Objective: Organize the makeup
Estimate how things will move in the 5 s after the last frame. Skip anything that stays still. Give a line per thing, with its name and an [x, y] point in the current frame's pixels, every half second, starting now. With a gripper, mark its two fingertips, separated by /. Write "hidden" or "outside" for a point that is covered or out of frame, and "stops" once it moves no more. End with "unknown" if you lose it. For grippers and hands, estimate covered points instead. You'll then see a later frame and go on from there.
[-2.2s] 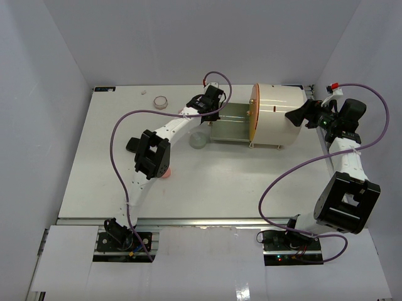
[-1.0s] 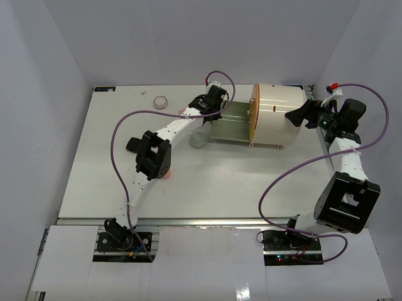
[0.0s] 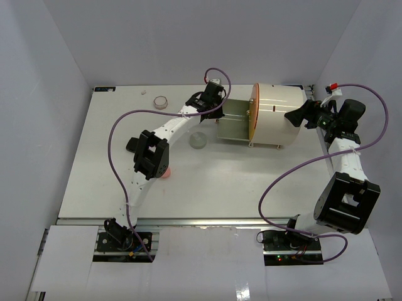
green organizer drawer: [236, 120] [237, 120] [239, 120] [242, 121] [247, 122] stops
robot's left gripper: [220, 115]/[221, 115] [223, 115]/[224, 115] [225, 115]/[225, 115] [228, 116]/[231, 116] [234, 117]/[246, 116] [220, 114]/[232, 113] [174, 122]/[190, 123] [140, 136]/[161, 138] stops
robot's right gripper: [285, 114]/[299, 114] [285, 115]/[299, 114] [285, 115]/[299, 114] [285, 116]/[300, 115] [292, 119]/[307, 119] [308, 117]/[327, 113] [244, 139]/[251, 118] [192, 137]/[201, 121] [222, 119]/[225, 115] [241, 128]/[241, 127] [239, 133]/[240, 132]

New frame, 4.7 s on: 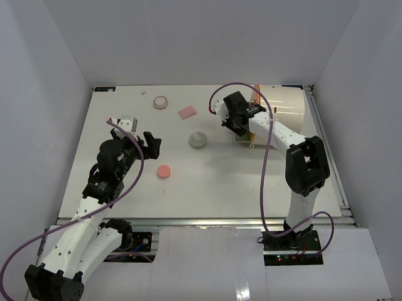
robot's right gripper: [241, 131]/[242, 130] [233, 130]/[234, 128] [234, 128]/[235, 127] [233, 121]/[235, 117] [236, 118]/[237, 115] [233, 119]/[234, 115] [228, 120]/[230, 115] [231, 116]/[233, 109] [212, 122]/[217, 105] [189, 140]/[201, 129] [192, 144]/[205, 134]

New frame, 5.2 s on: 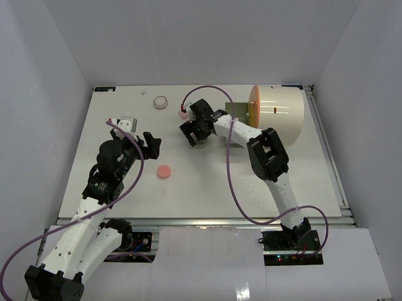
round gray-green jar: [199, 139] [202, 136] [227, 115] [235, 122] [239, 127] stops
robot's left gripper: [139, 136]/[160, 139] [139, 136]/[160, 139] [139, 136]/[160, 139] [139, 136]/[160, 139] [137, 140]/[157, 140] [129, 152]/[145, 142] [127, 149]/[140, 136] [126, 146]/[140, 133] [124, 149]/[138, 136] [124, 153]/[139, 141] [130, 152]/[145, 141]
robot's right gripper: [191, 143]/[205, 134] [195, 144]/[205, 132] [220, 116]/[233, 103] [226, 124]/[238, 109] [219, 128]/[228, 111] [223, 158]/[226, 140] stops

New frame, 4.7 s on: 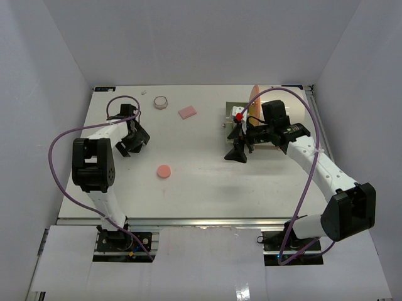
black square compact: [134, 145] [136, 144] [135, 144] [136, 143] [149, 139] [201, 120] [233, 110] [232, 119] [232, 123] stops
robot's left gripper: [128, 155]/[144, 144] [128, 149]/[144, 139] [127, 151]/[143, 143] [128, 150]/[143, 143] [137, 148]/[152, 143] [193, 126]/[206, 125] [227, 110]/[241, 110] [226, 110]/[243, 111] [213, 108]/[232, 109] [149, 137]/[169, 135] [136, 156]/[156, 148]
robot's right gripper: [224, 157]/[228, 138] [224, 158]/[228, 139] [224, 158]/[228, 139] [225, 157]/[228, 139] [225, 158]/[228, 139] [236, 150]/[242, 130] [244, 149]/[252, 128] [245, 152]/[252, 132] [244, 152]/[252, 133] [230, 132]/[235, 122] [207, 157]/[211, 140]

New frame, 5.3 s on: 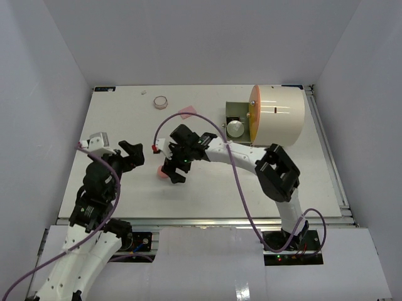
round pink puff: [164, 171] [164, 171] [163, 173] hidden hidden hidden [241, 135] stops
robot's left gripper: [120, 149]/[140, 143] [112, 149]/[133, 143] [112, 149]/[133, 143] [112, 149]/[133, 143] [113, 149]/[134, 143] [114, 149]/[135, 143] [115, 149]/[136, 143] [151, 144]/[169, 142] [177, 121]/[194, 117] [177, 104]/[193, 106] [182, 102]/[194, 113]
robot's right gripper: [173, 180]/[177, 164] [158, 173]/[168, 160] [156, 179]/[168, 165] [162, 176]/[169, 166] [201, 148]/[206, 137] [229, 132]/[236, 122] [232, 136]/[242, 120] [223, 137]/[232, 120] [237, 147]/[244, 130] stops

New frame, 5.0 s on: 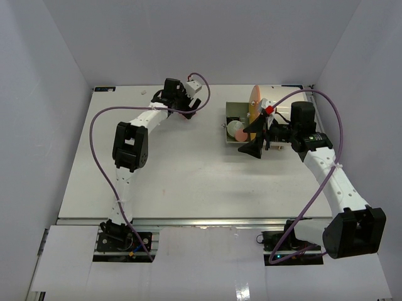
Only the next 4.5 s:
pink rectangular palette: [187, 112] [187, 112] [188, 112] [209, 110] [232, 105] [236, 105] [241, 124] [243, 130] stops
robot's left gripper: [182, 102]/[194, 113] [182, 106]/[192, 117] [184, 110]/[191, 116] [196, 115]/[204, 117] [232, 104]/[240, 108] [227, 105]/[237, 108] [229, 104]/[243, 109] [187, 105]/[201, 105] [154, 111]/[171, 107] [152, 106]/[169, 104]
robot's right gripper: [238, 148]/[243, 130] [239, 147]/[244, 130] [240, 146]/[246, 130] [244, 146]/[250, 129] [249, 144]/[256, 129] stops

